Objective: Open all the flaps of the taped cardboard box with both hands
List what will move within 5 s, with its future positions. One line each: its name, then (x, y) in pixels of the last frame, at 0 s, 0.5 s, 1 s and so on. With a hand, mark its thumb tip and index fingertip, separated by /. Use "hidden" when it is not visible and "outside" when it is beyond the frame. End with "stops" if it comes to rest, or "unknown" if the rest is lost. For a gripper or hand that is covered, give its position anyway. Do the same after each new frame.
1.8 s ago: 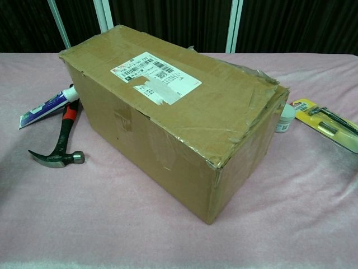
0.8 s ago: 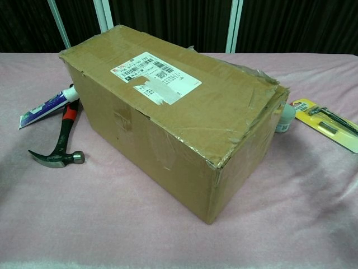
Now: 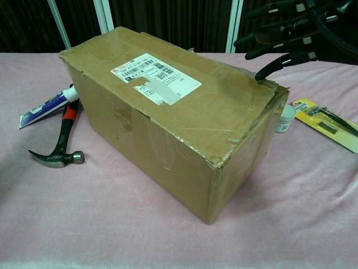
brown cardboard box: (173, 117) (173, 117) (173, 117) (173, 116) (172, 112) (170, 110) (169, 110) (167, 115) (168, 122) stops
right robot hand: (258, 36)/(247, 16) (250, 25)/(244, 3) (248, 36)/(245, 13) (238, 37)/(233, 17) (227, 19)/(220, 4) outside outside (135, 17)/(123, 5) (164, 17)/(166, 6) (285, 16)/(293, 4) outside

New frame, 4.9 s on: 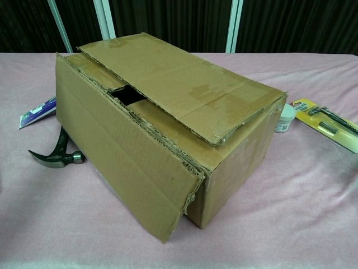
brown cardboard box: (168, 122) (168, 122) (168, 122) (169, 121) (173, 120) (174, 120) (175, 118) (176, 116) (174, 121) stops
left robot hand: outside outside (103, 63)/(138, 6) (115, 77)/(160, 19) (123, 82)/(170, 24) (126, 69)/(168, 16) (140, 43)/(168, 0) outside outside outside (158, 71)/(189, 84)

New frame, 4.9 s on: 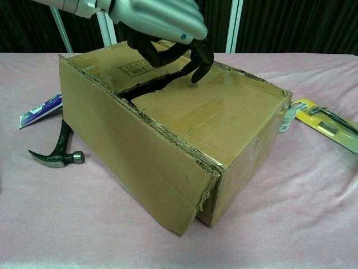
brown cardboard box: (174, 121) (174, 121) (171, 120) (168, 117) (167, 115) (167, 116) (169, 120) stops
left robot hand: (158, 64)/(194, 81) (158, 96)/(171, 99) (141, 75)/(153, 80) (137, 45)/(152, 55) outside outside outside outside outside outside outside
right robot hand: outside outside outside outside outside outside outside outside outside (172, 17)/(152, 16) (167, 62)/(142, 68)

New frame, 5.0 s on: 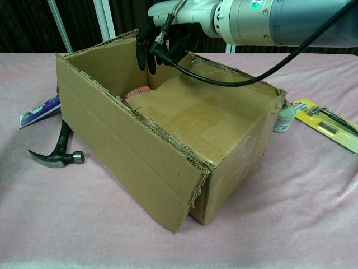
brown cardboard box: (169, 120) (169, 120) (170, 120) (171, 118) (173, 116) (174, 115) (174, 116) (174, 118) (174, 120) (177, 122) (176, 126)
right robot hand: (167, 62)/(142, 68) (167, 68)/(146, 73) (170, 71)/(157, 74) (185, 39)/(170, 39) outside outside outside outside outside outside outside

